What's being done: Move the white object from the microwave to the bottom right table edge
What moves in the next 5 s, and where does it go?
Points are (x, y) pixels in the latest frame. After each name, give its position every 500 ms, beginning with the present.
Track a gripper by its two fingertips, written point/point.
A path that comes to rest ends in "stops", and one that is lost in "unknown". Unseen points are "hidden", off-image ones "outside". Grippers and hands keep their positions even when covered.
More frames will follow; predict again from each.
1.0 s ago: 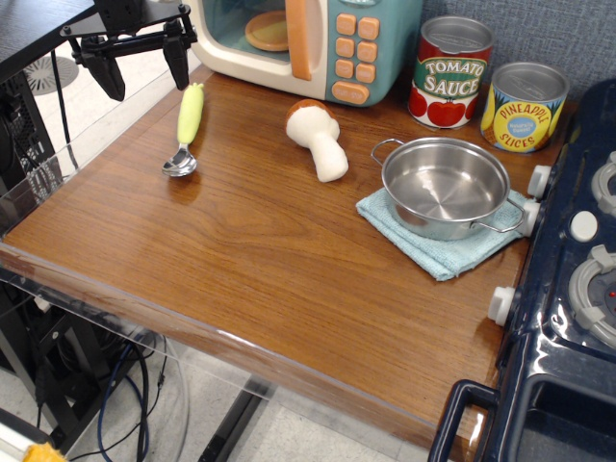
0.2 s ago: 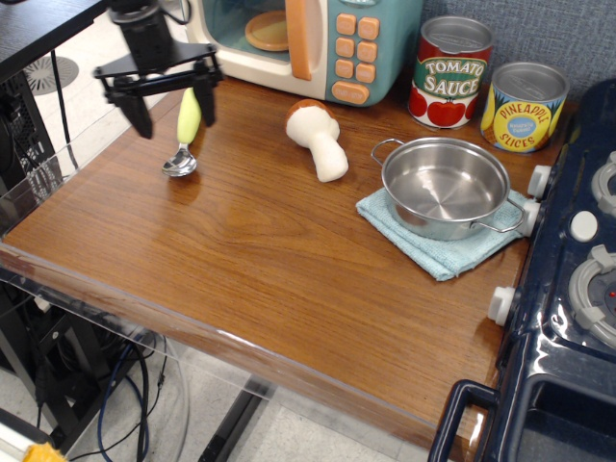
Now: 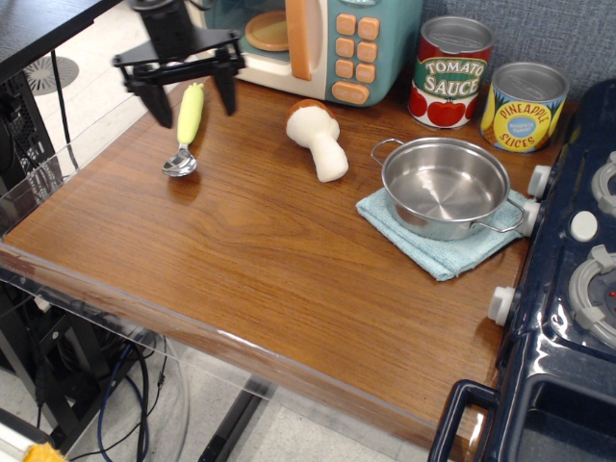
white plush mushroom with brown cap: (317, 139) (317, 139) (317, 139) (319, 136) (321, 135) (315, 131) (288, 97) (345, 188) (399, 279) (412, 304) (411, 297)
black robot gripper: (167, 127)/(231, 115) (241, 133)/(306, 124) (307, 141)/(372, 136) (301, 167)/(359, 167) (302, 166)/(341, 167) (301, 162)/(330, 163) (274, 126)/(307, 124) (327, 215)/(364, 219) (378, 306)/(415, 319) (383, 335)/(428, 351) (360, 325)/(439, 355)

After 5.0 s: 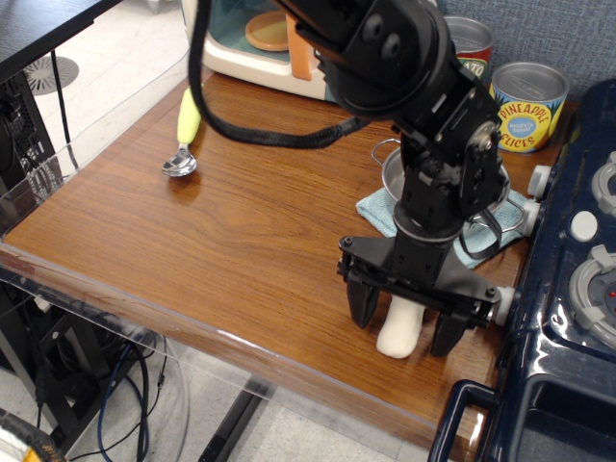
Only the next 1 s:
black robot gripper: (360, 325)/(439, 355) (364, 278)/(451, 308) (365, 263)/(454, 293)

